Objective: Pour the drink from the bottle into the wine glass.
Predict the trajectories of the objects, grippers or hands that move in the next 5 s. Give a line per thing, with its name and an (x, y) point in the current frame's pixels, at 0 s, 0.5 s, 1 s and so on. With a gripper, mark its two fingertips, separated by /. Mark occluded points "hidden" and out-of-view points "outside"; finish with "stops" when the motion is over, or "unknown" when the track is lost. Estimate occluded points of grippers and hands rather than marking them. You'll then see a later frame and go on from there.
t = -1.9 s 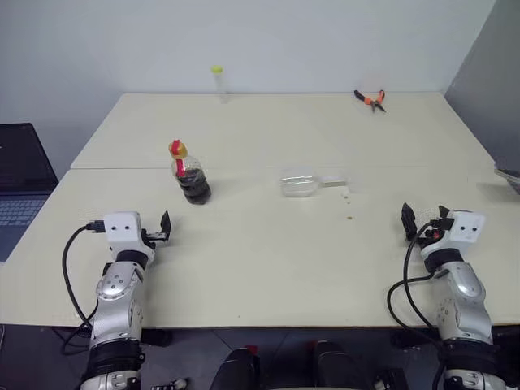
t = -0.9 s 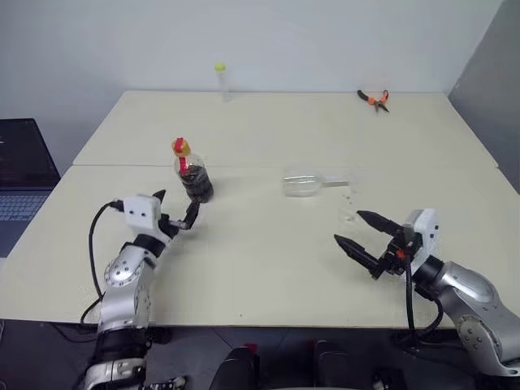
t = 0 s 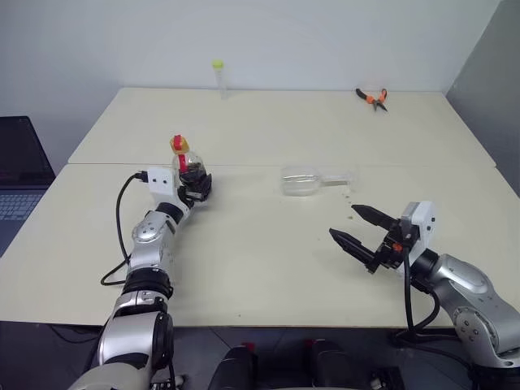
plastic bottle of dark drink: (192, 172) (195, 173) (276, 220) (307, 238) (307, 238) (307, 238) (309, 245) (311, 246) (311, 242) stops
yellow bottle cap with red tape: (179, 144) (184, 145) (280, 194) (318, 214) (318, 213) (318, 213) (324, 219) (325, 220) (326, 215) (326, 214) (330, 218)
left gripper: (179, 168)/(210, 174) (184, 166)/(210, 171) (280, 215)/(293, 228) (312, 233)/(322, 248) (312, 233)/(322, 247) (312, 232)/(322, 247) (314, 239)/(322, 255) (316, 241)/(324, 257) (315, 235)/(324, 250) stops
right gripper: (329, 229)/(351, 206) (329, 225)/(352, 202) (321, 234)/(344, 206) (307, 229)/(329, 203) (306, 220)/(321, 202) (305, 214)/(315, 202) (317, 229)/(314, 212) (323, 217)/(332, 184) (305, 212)/(331, 187) (304, 215)/(326, 199) (314, 223)/(321, 208)

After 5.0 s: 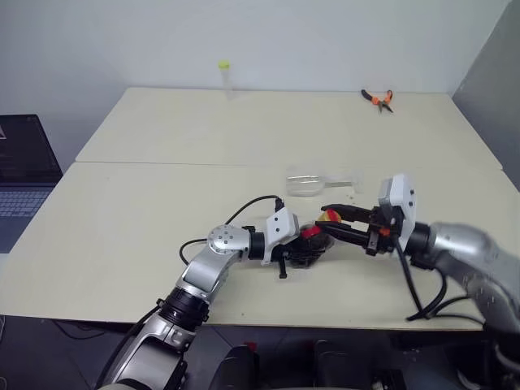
yellow bottle cap with red tape: (330, 218) (329, 218) (329, 217) (330, 217) (330, 216) (330, 216) (330, 216) (335, 214) (356, 206) (378, 199) (397, 222)
right gripper: (314, 223)/(321, 208) (311, 232)/(320, 200) (314, 233)/(329, 196) (331, 233)/(349, 200) (332, 226)/(355, 196) (331, 228)/(354, 200) (330, 230)/(353, 204) (324, 223)/(346, 202) (344, 211)/(364, 197) (365, 199)/(382, 192) (384, 220)/(400, 216)

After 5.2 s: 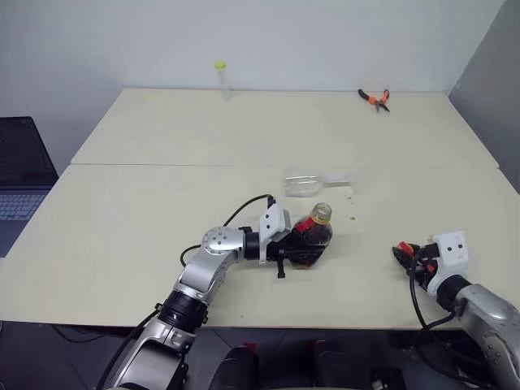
plastic bottle of dark drink: (310, 237) (308, 229) (228, 174) (193, 166) (182, 167) (177, 168) (175, 170) (171, 171) (170, 172) stops
yellow bottle cap with red tape: (404, 250) (401, 252) hidden hidden hidden hidden hidden hidden hidden hidden (390, 245)
clear wine glass: (319, 182) (319, 182) (319, 182) (317, 181) (315, 179) (314, 179) (312, 179) (310, 180) (310, 180) (308, 176) (294, 165)
left gripper: (314, 231)/(326, 247) (311, 223)/(323, 240) (216, 166)/(240, 175) (182, 166)/(210, 171) (171, 170)/(206, 174) (165, 184)/(201, 188) (189, 198)/(218, 210) (231, 196)/(253, 218) (242, 193)/(261, 218) (241, 195)/(259, 220) (227, 207)/(245, 232)
right gripper: (392, 248)/(407, 243) (379, 253)/(409, 244) (310, 220)/(335, 192) (279, 219)/(303, 190) (268, 220)/(291, 191) (273, 226)/(296, 198) (308, 220)/(325, 193) (339, 197)/(346, 169) (333, 183)/(338, 161) (328, 177)/(332, 167) (298, 188)/(308, 185)

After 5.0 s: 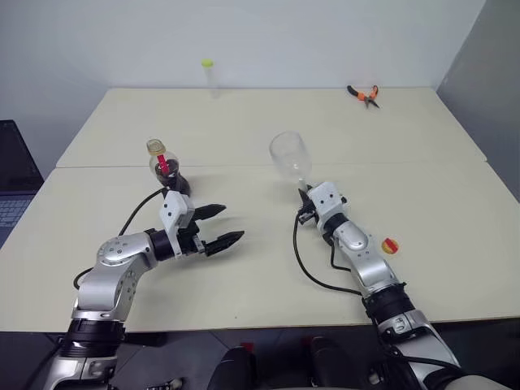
left gripper: (227, 207)/(245, 232) (221, 205)/(239, 230) (220, 205)/(238, 230) (223, 202)/(241, 227) (225, 200)/(244, 224) (220, 201)/(241, 224) (186, 201)/(219, 213) (153, 193)/(189, 198) (159, 177)/(194, 184) (160, 172)/(189, 176) (160, 167)/(184, 168)
right gripper: (298, 188)/(308, 185) (279, 188)/(293, 183) (275, 196)/(296, 186) (273, 202)/(297, 185) (279, 211)/(303, 192) (288, 224)/(312, 203) (300, 239)/(320, 210) (296, 241)/(315, 210) (294, 241)/(313, 211) (293, 238)/(313, 209) (292, 236)/(312, 207)

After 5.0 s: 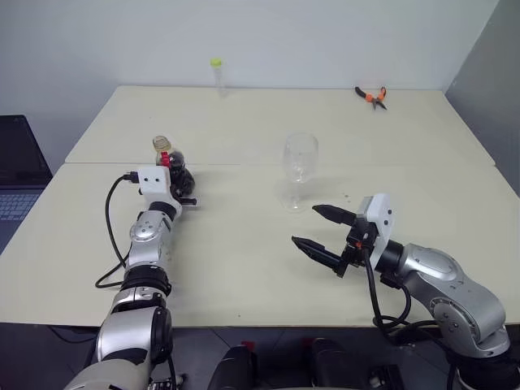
plastic bottle of dark drink: (174, 167) (186, 159) (222, 136) (253, 117) (263, 118) (268, 111) stops
left gripper: (160, 167)/(184, 168) (173, 158)/(197, 162) (211, 135)/(232, 145) (241, 114)/(257, 130) (252, 107)/(262, 124) (256, 95)/(262, 115) (263, 92)/(263, 113) stops
right gripper: (292, 236)/(312, 207) (291, 231)/(314, 202) (297, 204)/(326, 176) (296, 185)/(327, 162) (294, 171)/(328, 153) (296, 167)/(331, 150) (297, 166)/(332, 149) (295, 167)/(331, 150) (293, 168)/(329, 151) (290, 173)/(324, 156) (288, 179)/(321, 162)

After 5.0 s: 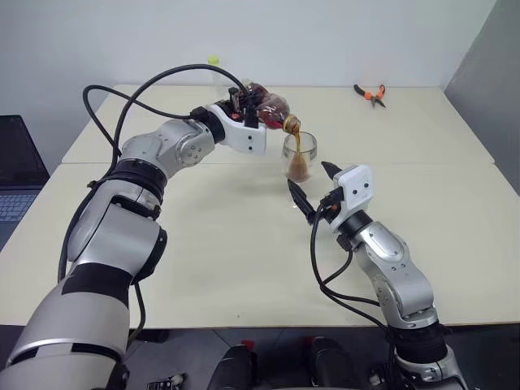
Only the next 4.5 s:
plastic bottle of dark drink: (268, 107) (270, 105) (265, 106) (265, 106) (266, 105) (263, 104) (233, 111) (184, 157) (178, 166) (178, 166)
left gripper: (262, 93)/(261, 112) (263, 92)/(261, 111) (259, 93)/(257, 112) (259, 93)/(257, 112) (260, 93)/(258, 112) (255, 94)/(260, 114) (219, 111)/(238, 126) (172, 157)/(197, 162) (162, 168)/(195, 172) (161, 175)/(199, 178)
right gripper: (288, 179)/(321, 162) (287, 180)/(320, 163) (285, 181)/(318, 164) (285, 182)/(318, 165) (285, 183)/(318, 165) (286, 185)/(318, 167) (282, 197)/(312, 175) (263, 211)/(288, 181) (261, 213)/(285, 183) (267, 217)/(290, 187)

